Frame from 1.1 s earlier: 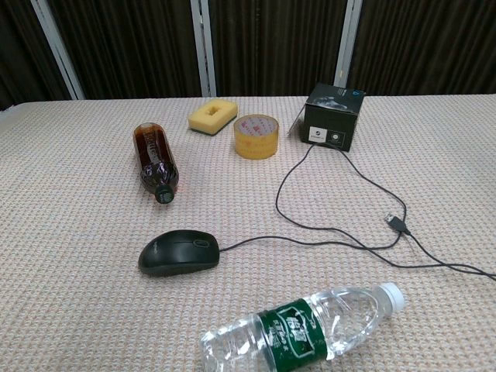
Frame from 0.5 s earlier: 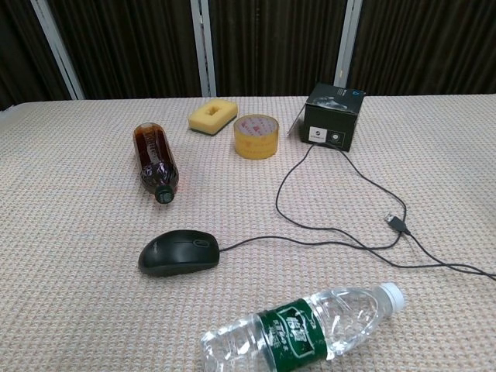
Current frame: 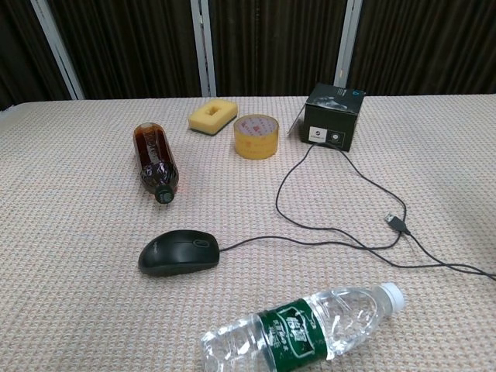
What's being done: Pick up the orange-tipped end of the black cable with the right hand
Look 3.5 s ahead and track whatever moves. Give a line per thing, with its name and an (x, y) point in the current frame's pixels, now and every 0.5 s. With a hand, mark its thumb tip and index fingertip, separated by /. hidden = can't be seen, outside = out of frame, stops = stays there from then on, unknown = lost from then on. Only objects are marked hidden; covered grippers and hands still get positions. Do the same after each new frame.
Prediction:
black cable's USB plug: (397, 223) (397, 223) (397, 223) (397, 224) (393, 225) (382, 223) (375, 208) (367, 162)
right robot hand: outside (439, 195)/(443, 180) (417, 215)/(420, 199) (404, 230)/(406, 212) (398, 236)/(401, 221) (385, 230)/(391, 222) (380, 214)/(386, 207) (374, 170)/(380, 164)

